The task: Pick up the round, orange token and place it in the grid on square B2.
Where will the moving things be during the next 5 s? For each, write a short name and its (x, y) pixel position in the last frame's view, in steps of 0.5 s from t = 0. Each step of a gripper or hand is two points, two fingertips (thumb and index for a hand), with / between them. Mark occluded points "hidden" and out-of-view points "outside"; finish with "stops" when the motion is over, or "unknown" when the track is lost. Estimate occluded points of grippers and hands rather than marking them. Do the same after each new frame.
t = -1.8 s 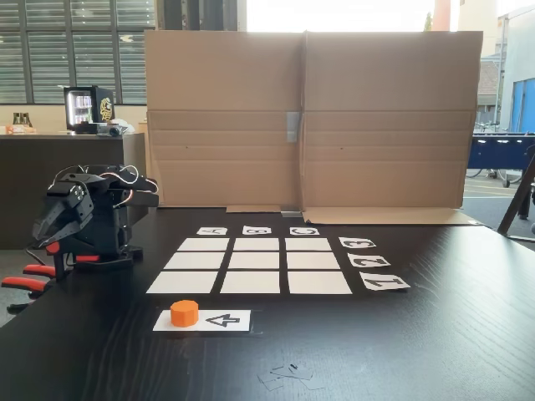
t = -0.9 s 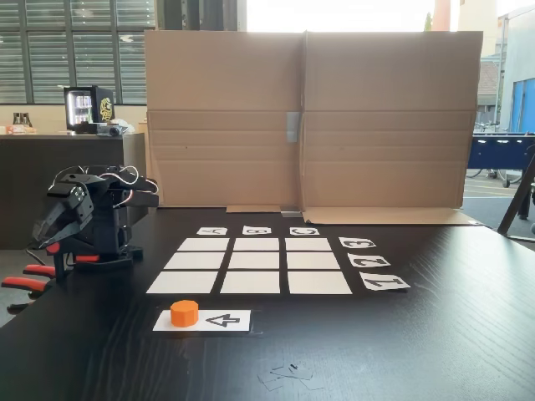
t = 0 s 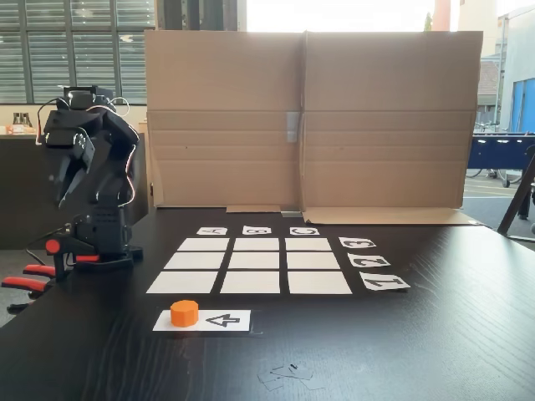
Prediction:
black robot gripper: (60, 208)/(58, 203) (79, 203)/(57, 159) (115, 224)/(95, 181) (152, 246)/(133, 203) (166, 266)/(161, 229) (177, 283)/(186, 253) (186, 288)/(208, 258) (184, 290)/(217, 261) (177, 297)/(213, 273) (177, 305)/(211, 289) (175, 307)/(196, 310)

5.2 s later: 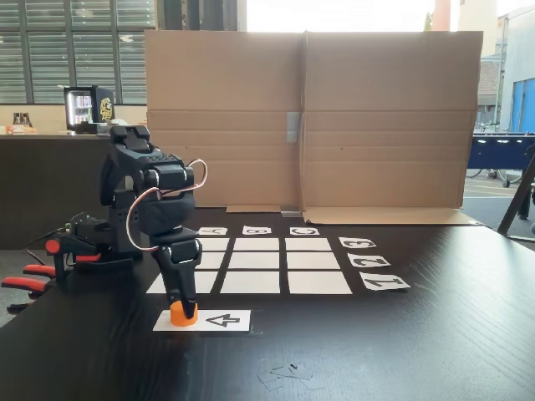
orange token: (184, 313) (190, 290) (212, 239) (236, 205) (244, 219) (247, 241) (249, 249) (250, 254) stops
black robot gripper: (175, 307)/(190, 318) (181, 287)/(196, 294) (202, 241)/(222, 239) (225, 210)/(246, 202) (235, 221)/(255, 216) (237, 244)/(257, 242) (239, 251)/(260, 249) (238, 254)/(267, 252) (234, 253)/(276, 237) (212, 246)/(245, 214) (85, 239)/(93, 233)
passerby's hand: outside outside outside outside outside (509, 162)/(512, 167) (485, 179)/(489, 184) outside outside (97, 131)/(93, 135) (94, 148)/(95, 154)

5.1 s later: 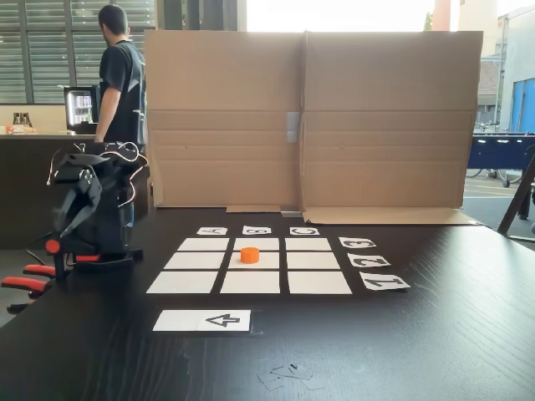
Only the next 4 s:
black robot gripper: (55, 238)/(59, 239) (40, 249)/(45, 251) stops
passerby's hand: (93, 152)/(95, 159) (59, 152)/(64, 156) (47, 158)/(52, 162) (34, 164)/(39, 168) outside outside outside outside outside

